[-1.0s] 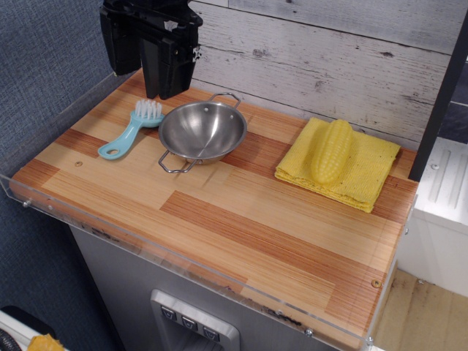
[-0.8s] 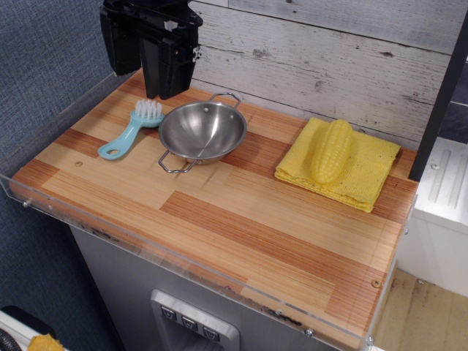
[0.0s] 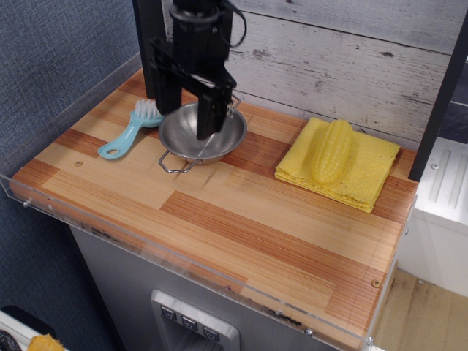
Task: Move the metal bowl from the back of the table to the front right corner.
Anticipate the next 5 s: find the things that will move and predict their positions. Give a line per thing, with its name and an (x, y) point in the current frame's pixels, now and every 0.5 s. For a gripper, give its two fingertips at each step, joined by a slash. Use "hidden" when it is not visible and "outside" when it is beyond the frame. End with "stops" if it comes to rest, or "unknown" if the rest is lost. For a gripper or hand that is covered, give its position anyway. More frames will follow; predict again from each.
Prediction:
metal bowl with handles: (203, 132) (203, 132) (203, 132) (206, 135) (208, 136) (202, 135) (191, 143) (217, 144) (265, 203) (278, 214) (297, 221)
black robot gripper: (168, 111)/(207, 137) (181, 131)/(220, 154) (201, 146)/(239, 170) (216, 161)/(248, 186) (222, 169)/(237, 181) (218, 157)/(230, 168) (203, 135)/(213, 143) (232, 133)/(243, 141) (280, 195)/(292, 204) (301, 221)/(314, 233) (324, 238)/(337, 252)

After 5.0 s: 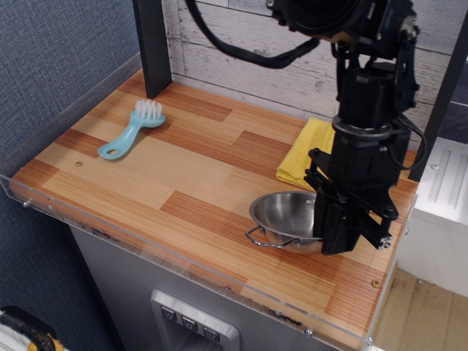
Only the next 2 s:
metal bowl with handles: (297, 221) (310, 238) (322, 254) stops
black robot gripper: (324, 238)/(337, 252) (315, 223)/(342, 252) (306, 208)/(347, 252) (214, 102)/(268, 136) (197, 86)/(249, 117)

